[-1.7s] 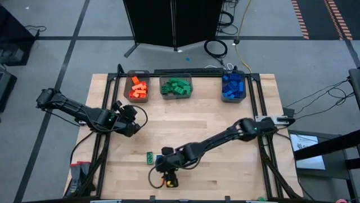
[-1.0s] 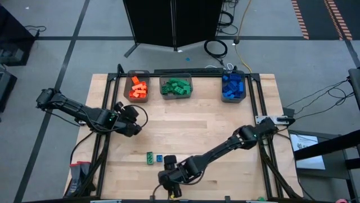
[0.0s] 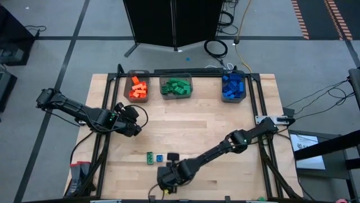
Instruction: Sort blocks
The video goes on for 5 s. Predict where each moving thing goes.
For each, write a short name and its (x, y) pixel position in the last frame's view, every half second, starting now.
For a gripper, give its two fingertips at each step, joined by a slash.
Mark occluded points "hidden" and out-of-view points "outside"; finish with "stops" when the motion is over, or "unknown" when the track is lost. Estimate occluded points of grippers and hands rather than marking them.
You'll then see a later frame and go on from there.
robot's right gripper: (166, 175)/(166, 170) (166, 133)/(167, 129) (150, 89)/(152, 85) (138, 78)/(140, 76) (137, 85)/(139, 83) (137, 84)/(141, 80) (136, 84)/(138, 79) (165, 102)/(165, 95) (157, 153)/(154, 146) (143, 166)/(138, 155) (144, 164)/(140, 152)

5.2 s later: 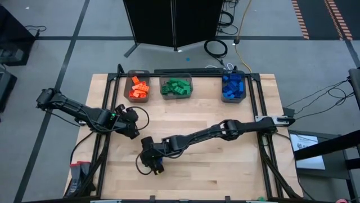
blue block: (160, 160) (162, 159) hidden (169, 153) (169, 153) (169, 153) (169, 153) (169, 153) (169, 153) (169, 153) hidden
robot's right gripper: (144, 165)/(140, 154) (152, 160)/(151, 149) (163, 155)/(163, 144) (157, 146)/(157, 142) (164, 136)/(164, 133) (176, 98)/(176, 95) (165, 84)/(166, 82) (167, 89)/(170, 86) (164, 102)/(167, 95) (168, 149)/(166, 141) (171, 158)/(166, 148)

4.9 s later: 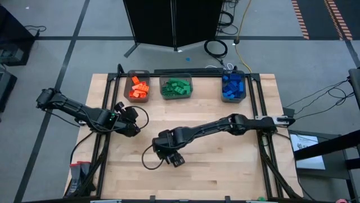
robot's left gripper: (137, 115)/(137, 115) (137, 115)/(137, 116) (137, 115)/(137, 116) (137, 115)/(137, 116) (136, 115)/(136, 116) (136, 113)/(136, 114) (137, 113)/(138, 113) (137, 112)/(138, 112) (146, 111)/(147, 112) (138, 103)/(138, 104) (123, 113)/(123, 114)
robot's right gripper: (170, 158)/(166, 148) (170, 160)/(165, 150) (169, 155)/(168, 151) (179, 133)/(178, 129) (205, 91)/(205, 87) (222, 91)/(225, 88) (225, 82)/(228, 81) (221, 84)/(231, 80) (226, 89)/(229, 81) (248, 126)/(239, 113) (233, 137)/(225, 125)

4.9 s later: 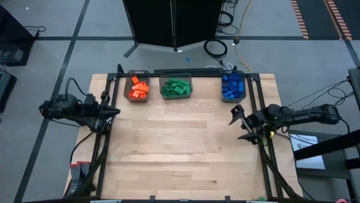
robot's left gripper: (121, 111)/(121, 112) (129, 118)/(129, 119) (104, 103)/(103, 104) (117, 108)/(116, 109) (124, 110)/(124, 111) (140, 126)/(140, 127) stops
robot's right gripper: (238, 138)/(230, 125) (241, 129)/(235, 114) (292, 121)/(282, 104) (255, 137)/(246, 123) (241, 140)/(232, 128) (238, 141)/(229, 129) (238, 146)/(229, 134) (229, 138)/(225, 125) stops

